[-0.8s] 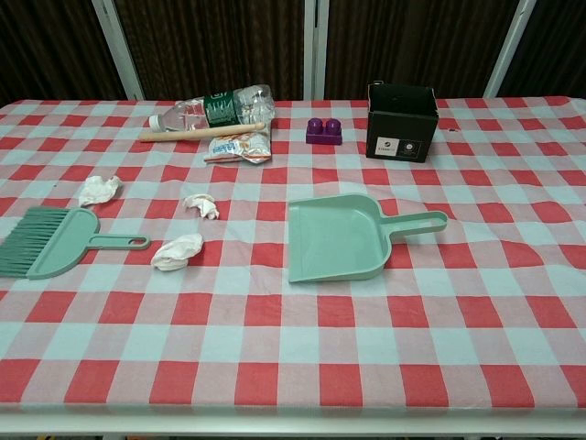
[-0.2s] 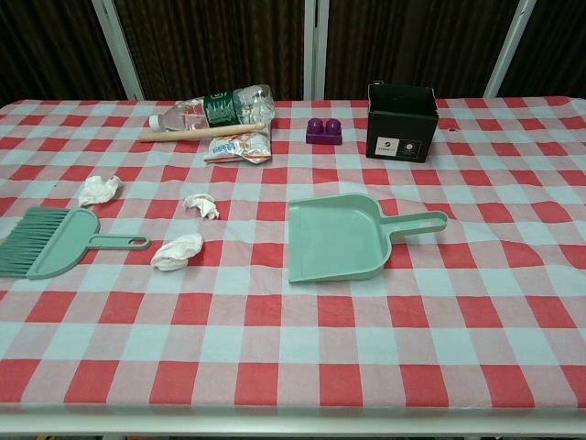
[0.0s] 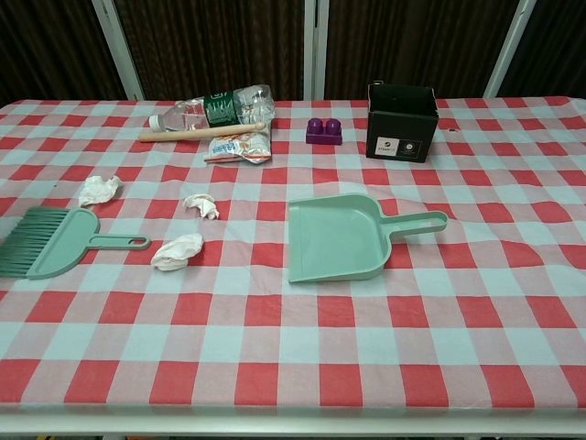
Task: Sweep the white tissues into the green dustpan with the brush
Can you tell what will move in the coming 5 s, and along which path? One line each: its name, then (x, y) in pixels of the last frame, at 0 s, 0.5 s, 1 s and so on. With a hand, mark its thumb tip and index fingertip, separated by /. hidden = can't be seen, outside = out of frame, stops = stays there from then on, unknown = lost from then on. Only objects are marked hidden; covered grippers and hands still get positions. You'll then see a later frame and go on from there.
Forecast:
green hand brush: (60, 242) (60, 242) (60, 242) (61, 242) (63, 240) (38, 206) (9, 177) (3, 176) (4, 181) (4, 183) (23, 182)
green dustpan: (348, 236) (348, 236) (348, 236) (348, 236) (348, 236) (348, 236) (348, 236) (348, 236) (348, 236) (345, 236) (341, 227)
left robot hand: outside (73, 223)/(101, 188) (93, 256)/(118, 224) (104, 253)/(120, 230) (113, 248)/(123, 231) (79, 203)/(81, 185) (37, 172)/(34, 155) (27, 174)/(25, 158) (28, 180)/(26, 163) (27, 182)/(25, 165) (52, 175)/(51, 158)
right robot hand: outside outside outside outside outside outside (473, 223)/(447, 186) (448, 234)/(425, 201) (421, 239)/(404, 213) (410, 236)/(395, 214) (405, 224)/(390, 202)

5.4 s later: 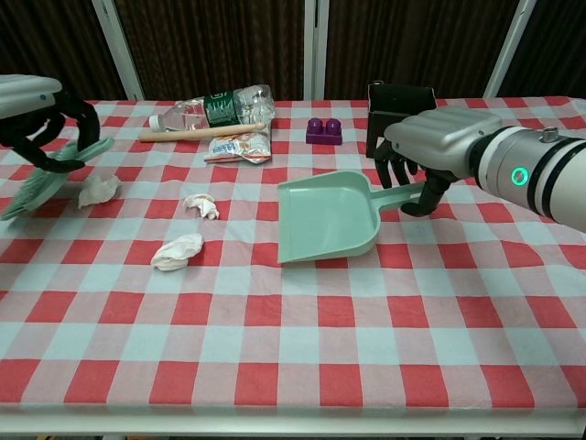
green hand brush: (49, 181) (136, 197) (182, 207) (178, 208) (163, 206) (234, 210) (255, 188) (227, 163) (152, 174) (99, 202) (95, 213)
green dustpan: (337, 214) (312, 224) (289, 228) (282, 229) (278, 231) (270, 231) (267, 228) (273, 236) stops
crumpled white tissue: (99, 190) (146, 201) (191, 224) (196, 229) (192, 231) (245, 235) (263, 226) (262, 232) stops
small crumpled white tissue: (201, 205) (201, 205) (222, 207) (226, 210) (224, 214) (269, 213) (277, 208) stops
large crumpled white tissue: (177, 252) (177, 252) (182, 256) (181, 258) (179, 259) (230, 261) (257, 250) (260, 259) stops
left robot hand: (84, 165)/(84, 149) (165, 182)/(168, 168) (207, 187)/(211, 172) (202, 186)/(203, 172) (186, 183)/(183, 170) (258, 182)/(254, 170) (276, 156)/(270, 147) (244, 127)/(238, 117) (178, 151)/(174, 136) (137, 195)/(138, 178) outside
right robot hand: (402, 208)/(387, 187) (373, 216)/(359, 195) (349, 220)/(335, 200) (341, 220)/(327, 200) (337, 219)/(322, 200) (328, 221)/(314, 202) (327, 223)/(315, 203) (331, 221)/(309, 193) (357, 188)/(324, 144) (455, 146)/(423, 93) outside

